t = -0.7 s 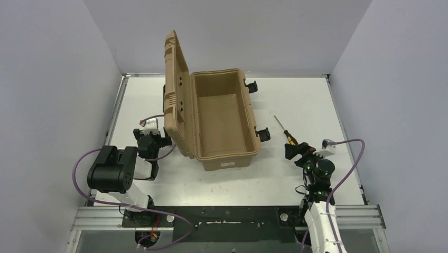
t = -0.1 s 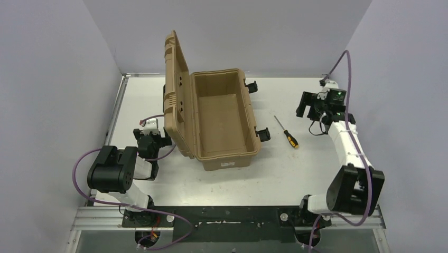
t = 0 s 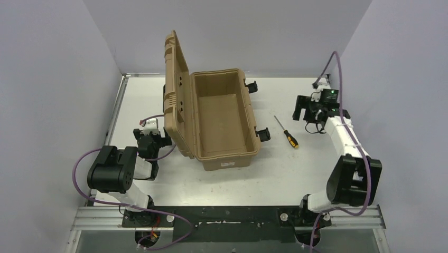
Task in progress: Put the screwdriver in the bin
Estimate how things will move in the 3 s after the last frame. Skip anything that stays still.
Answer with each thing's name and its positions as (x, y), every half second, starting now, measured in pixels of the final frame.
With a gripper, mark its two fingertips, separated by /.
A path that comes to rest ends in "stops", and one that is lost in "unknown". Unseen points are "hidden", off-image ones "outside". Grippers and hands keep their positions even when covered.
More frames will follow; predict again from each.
black and yellow screwdriver: (286, 132) (280, 106) (273, 79) (246, 87) (227, 119) (223, 127) (224, 127)
right gripper: (295, 119)/(307, 122) (283, 103)/(293, 106) (272, 88)/(278, 90) (244, 97)/(249, 98) (227, 125)/(233, 124) (216, 125)/(229, 125) (251, 103)/(265, 106)

